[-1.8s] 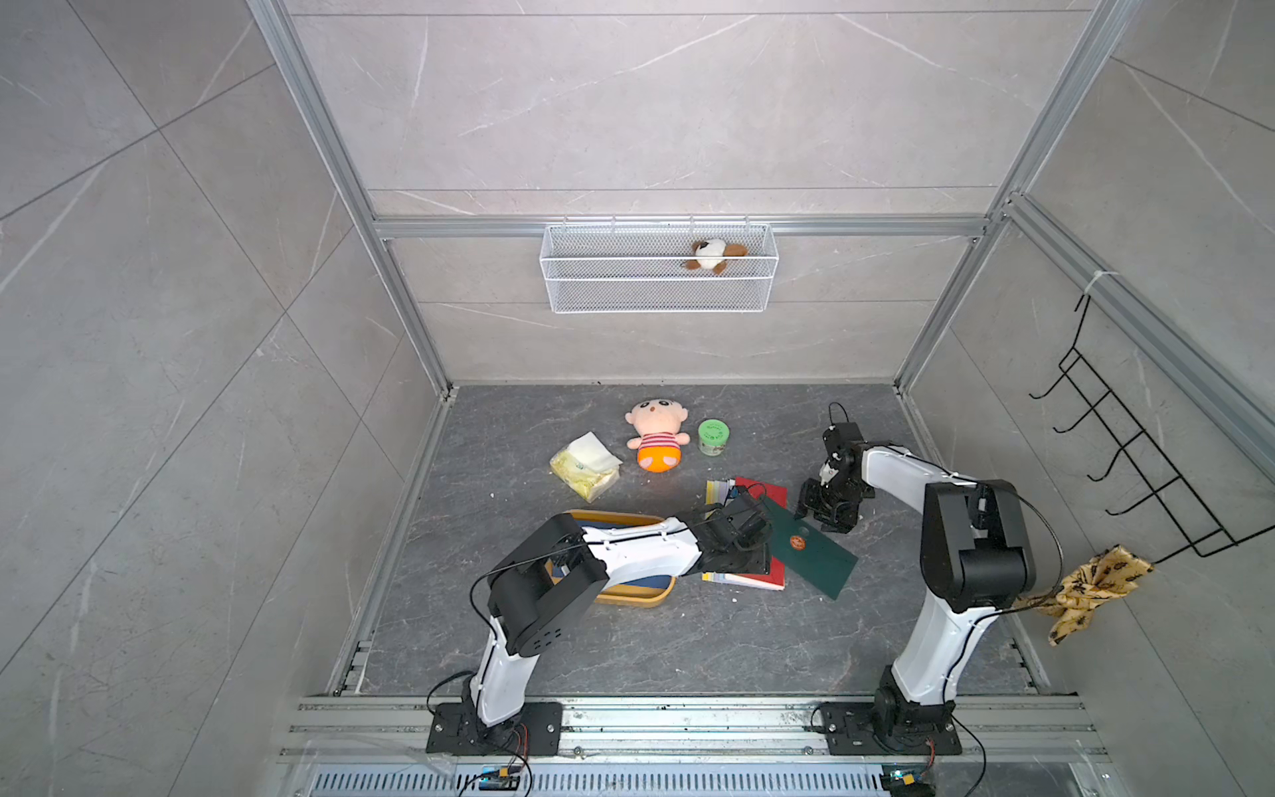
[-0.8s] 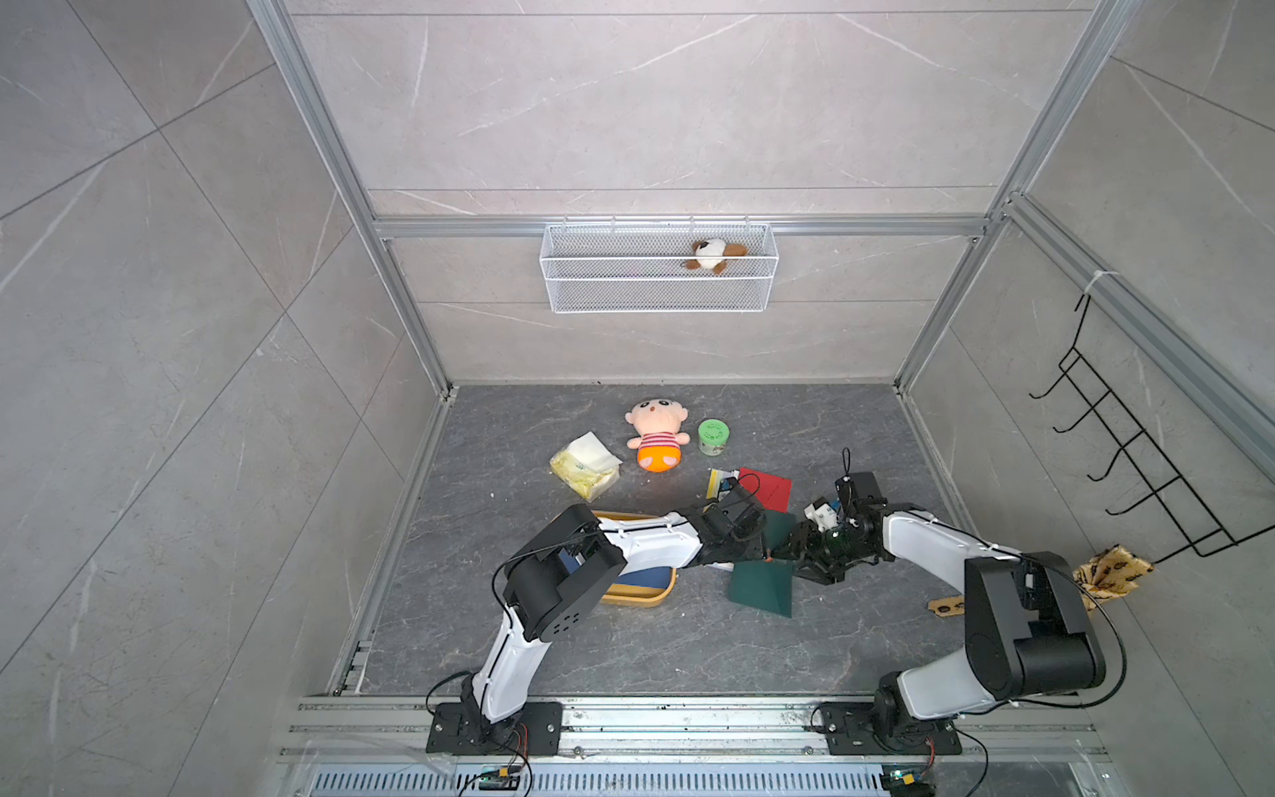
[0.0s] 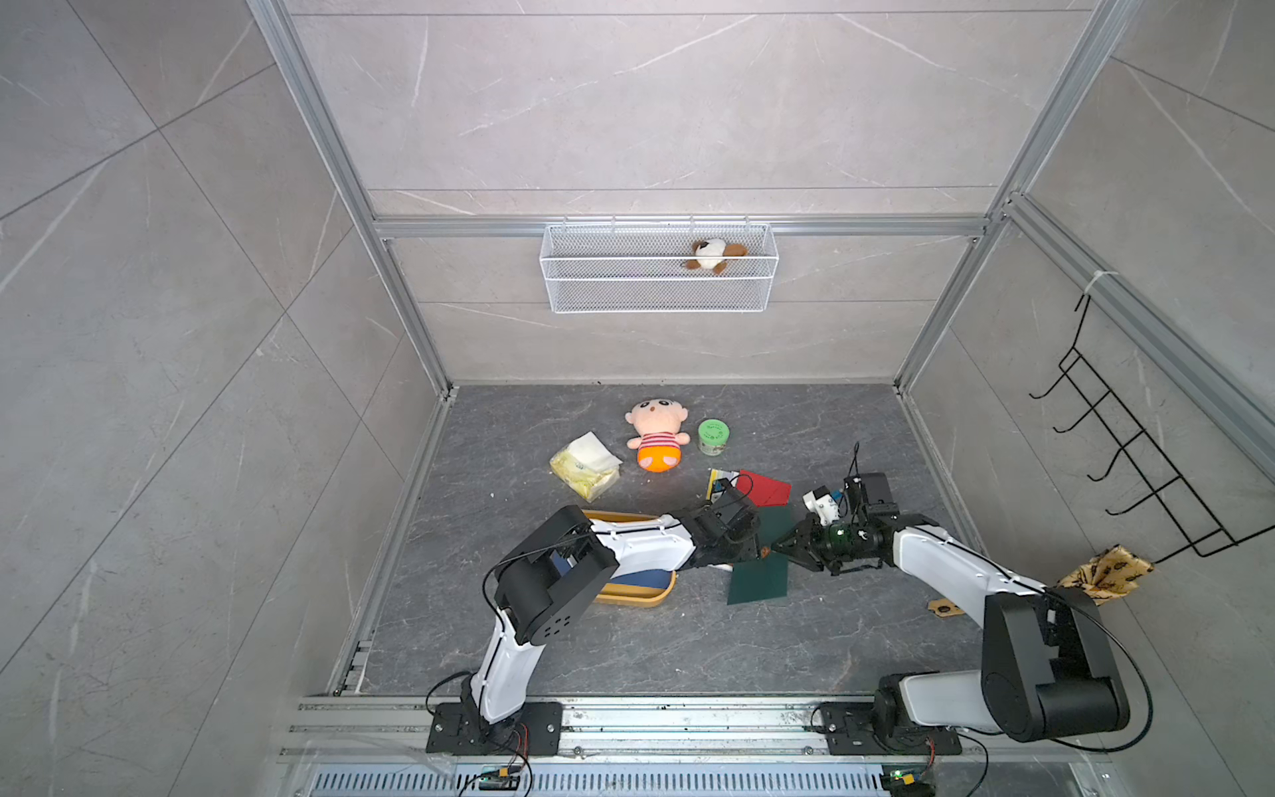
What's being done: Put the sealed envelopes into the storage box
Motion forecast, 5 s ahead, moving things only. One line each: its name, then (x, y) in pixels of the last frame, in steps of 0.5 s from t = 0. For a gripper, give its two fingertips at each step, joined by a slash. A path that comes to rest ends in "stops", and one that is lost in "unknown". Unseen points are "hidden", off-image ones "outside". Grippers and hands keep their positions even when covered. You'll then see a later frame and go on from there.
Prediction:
dark green envelope: (759, 554) (753, 526) (659, 485) (613, 510) (614, 541) (610, 558) stops
left gripper: (759, 554)/(759, 544) (743, 532)/(743, 520) (599, 523)/(596, 509) (543, 547)/(538, 531) (536, 553)/(530, 536) (540, 553)/(535, 537) (561, 550)/(557, 534) (626, 536)/(624, 522) (706, 519)/(706, 506) (735, 518)/(735, 508) (740, 524)/(740, 514)
right gripper: (769, 546)/(781, 554) (759, 518)/(763, 522) (662, 479)/(667, 484) (614, 501)/(620, 504) (616, 530)/(622, 531) (615, 522)/(625, 525) (645, 473)/(661, 484) (715, 481)/(730, 497) (765, 518)/(780, 532) stops

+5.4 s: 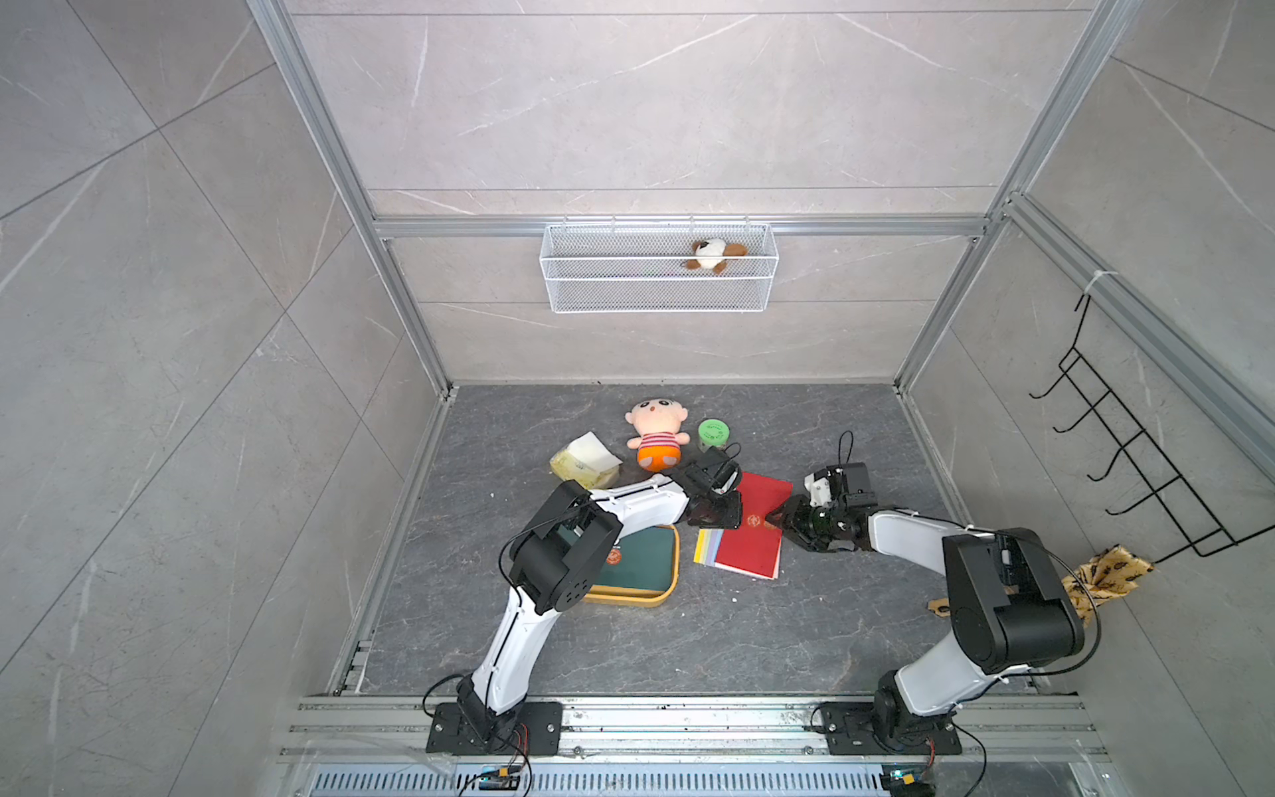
red envelope: (751, 524) (754, 520) (755, 520) (747, 511) (724, 483) (701, 456) (666, 491) (630, 530) (613, 553) stops
left gripper: (741, 526)/(741, 516) (742, 527)/(742, 517) (743, 528)/(743, 518) (729, 522)/(729, 512) (689, 505)/(688, 493) (648, 487)/(646, 473) (608, 513)/(605, 499) (568, 541)/(565, 527) (555, 551)/(551, 537) (593, 542)/(590, 528) (669, 528)/(669, 514)
right gripper: (765, 516)/(783, 532) (766, 511)/(781, 522) (767, 511)/(777, 517) (755, 504)/(761, 508) (730, 479)/(736, 483) (705, 454)/(711, 458) (668, 486)/(674, 490) (631, 523)/(637, 525) (618, 522)/(630, 526) (658, 504)/(675, 514) (743, 510)/(759, 528)

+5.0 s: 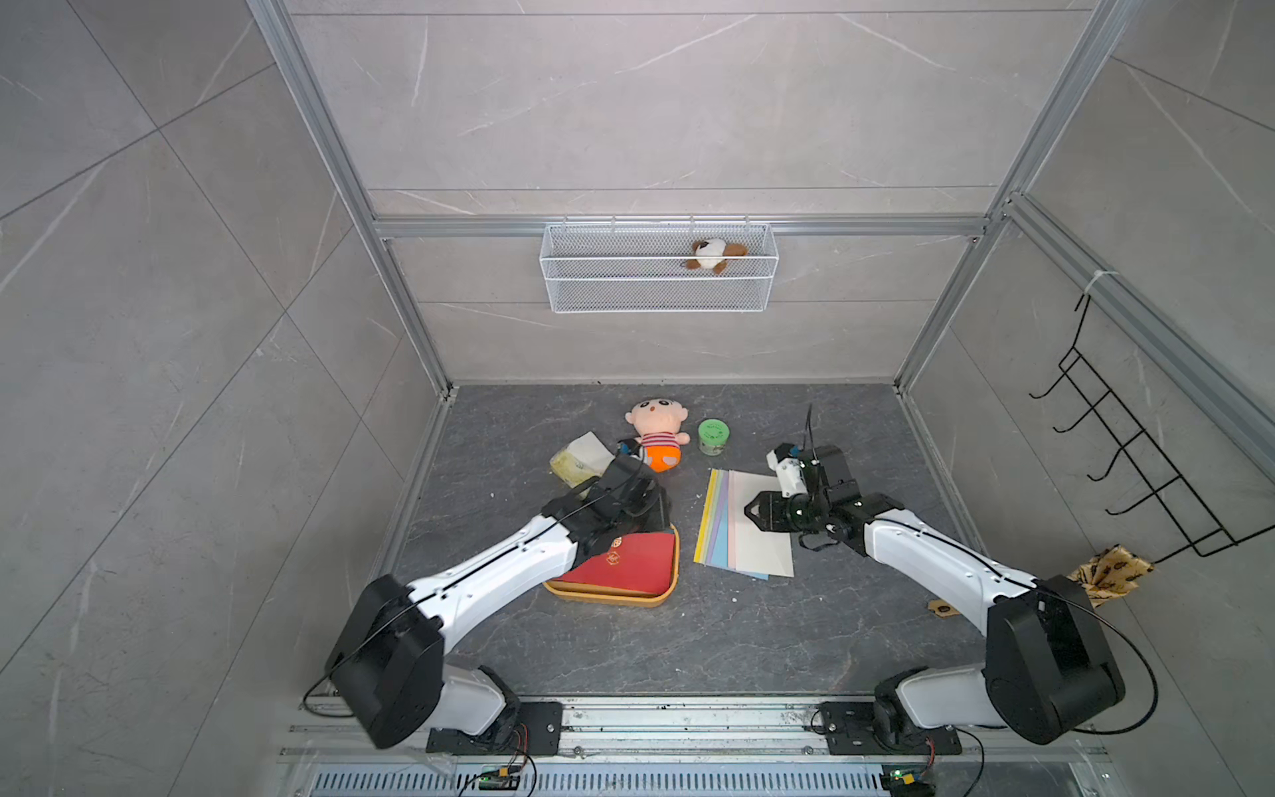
cream envelope: (759, 524) (759, 524) (759, 524) (759, 521) (757, 516) (752, 511) (718, 484) (652, 513) (612, 542) (612, 556) (612, 558)
left gripper: (669, 528)/(669, 514) (750, 519)/(750, 509) (758, 526)/(758, 516) (755, 528)/(755, 518) (755, 528)/(755, 518) (746, 521)/(746, 511) (691, 477)/(691, 463) (593, 498)/(590, 484) (569, 529)/(565, 515) (567, 532)/(563, 518) (577, 531)/(574, 517)
right gripper: (743, 510)/(759, 528) (782, 525)/(796, 537) (774, 527)/(790, 539) (771, 519)/(786, 531) (771, 513)/(782, 522) (765, 516)/(771, 520) (729, 493)/(733, 497) (670, 513)/(675, 517) (629, 534)/(635, 536) (626, 545)/(635, 547) (644, 528)/(661, 534)

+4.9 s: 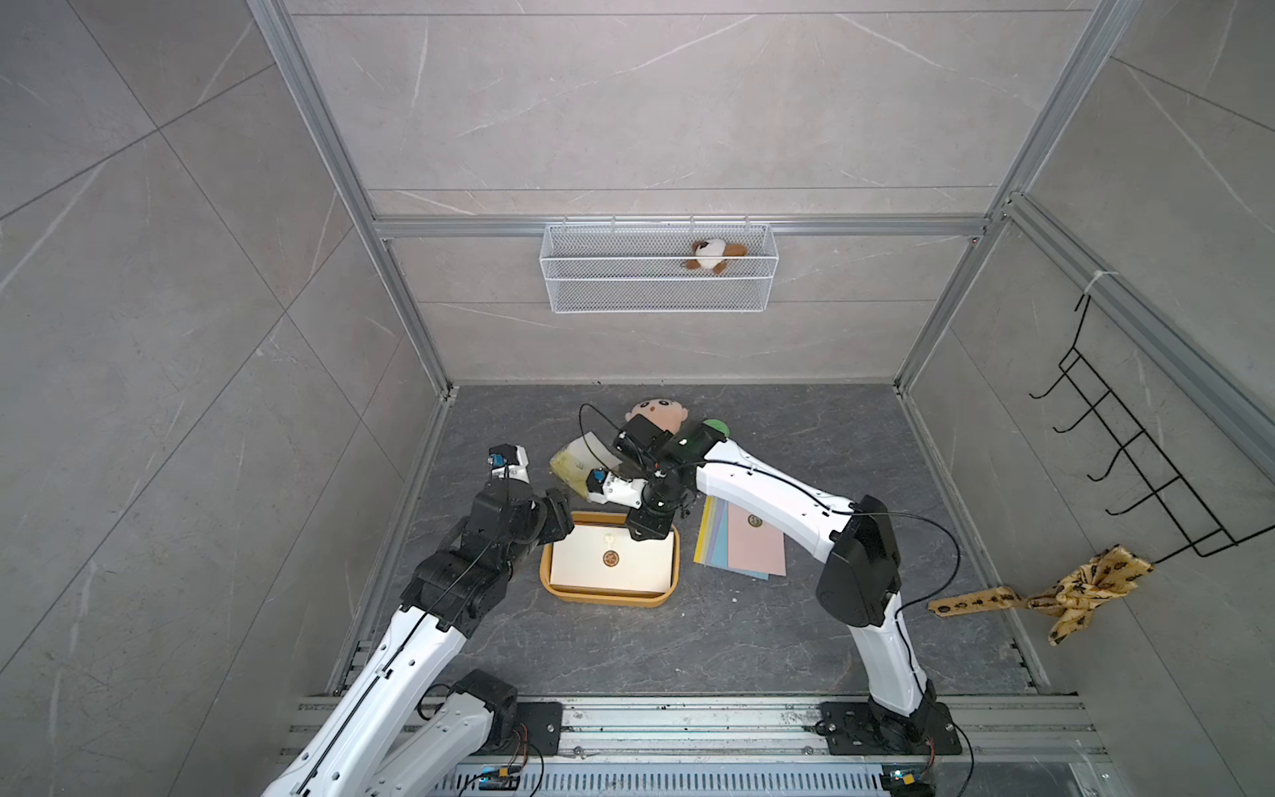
pink envelope: (755, 524) (755, 524) (755, 524) (755, 524) (755, 520) (754, 516) (752, 487) (702, 496) (630, 532) (614, 543) (608, 557)
left gripper: (572, 532)/(568, 518) (629, 523)/(627, 510) (710, 521)/(710, 509) (753, 524)/(753, 514) (752, 527)/(752, 517) (750, 528)/(750, 518) (745, 506)/(745, 495) (673, 504)/(672, 491) (568, 518)/(566, 504) (543, 530)/(539, 516) (546, 538)/(542, 524)
right gripper: (630, 536)/(647, 540) (723, 499)/(740, 513) (768, 520)/(783, 535) (773, 531)/(789, 543) (769, 520)/(785, 532) (767, 518)/(777, 526) (763, 493)/(768, 497) (716, 497)/(720, 501) (647, 526)/(653, 528) (628, 533)/(634, 535) (615, 547)/(622, 549)

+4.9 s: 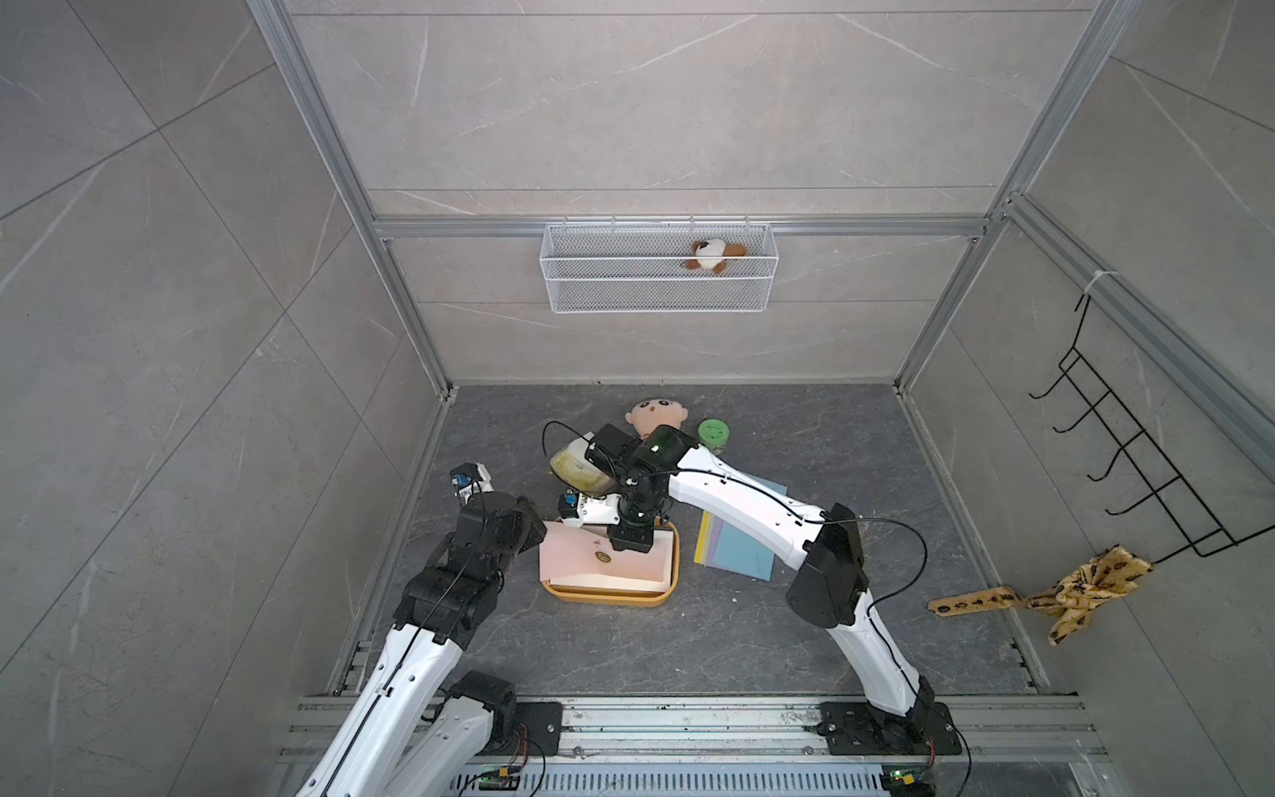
left gripper: (546, 538)/(542, 524) (547, 539)/(543, 525) (550, 539)/(546, 525) (552, 537)/(548, 523) (565, 534)/(562, 520) (624, 524)/(623, 511) (715, 510)/(715, 498) (740, 512)/(740, 503) stops
right gripper: (614, 546)/(620, 548) (622, 550)/(630, 552) (627, 550)/(638, 552) (634, 542)/(649, 544) (667, 520)/(685, 529) (758, 491)/(774, 515) (779, 516)/(793, 532) (765, 531)/(784, 545) (759, 523)/(779, 536) (761, 511)/(775, 522) (758, 506)/(764, 510)

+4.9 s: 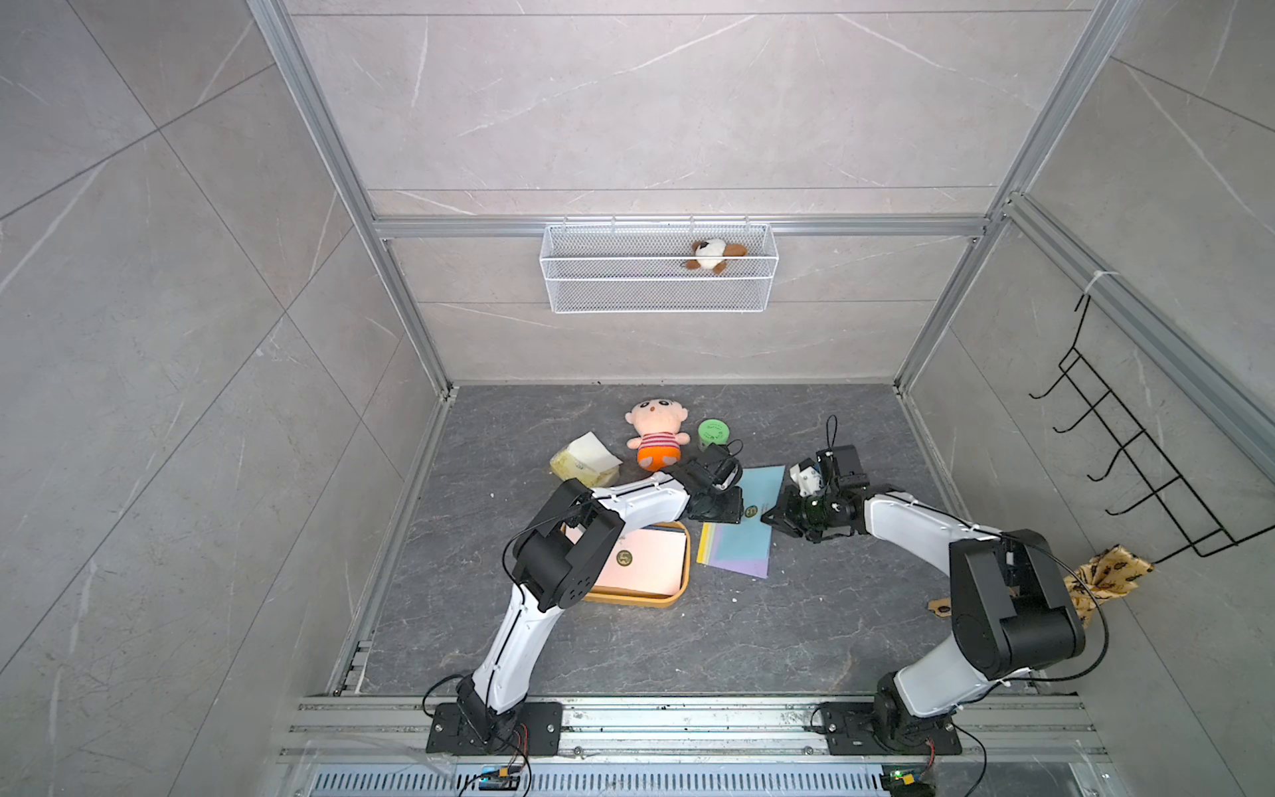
light blue envelope: (747, 512) (739, 460) (674, 501) (630, 532) (622, 545) (624, 553) (624, 557) (624, 558) (635, 556) stops
left gripper: (741, 522)/(741, 512) (715, 484)/(715, 470) (623, 510)/(621, 496) (563, 530)/(559, 516) (559, 540)/(555, 526) (567, 546)/(563, 532) (576, 546)/(572, 534) (584, 556)/(580, 544) (595, 563)/(593, 551) (592, 549)/(589, 536) (588, 539)/(585, 525)
right gripper: (761, 516)/(767, 520) (747, 466)/(751, 472) (682, 501)/(688, 506) (635, 528)/(642, 532) (621, 542)/(629, 545) (630, 541)/(641, 546) (658, 520)/(675, 531) (713, 511)/(734, 530) (739, 513)/(757, 530) (764, 528)/(777, 546) (784, 537)/(795, 559)

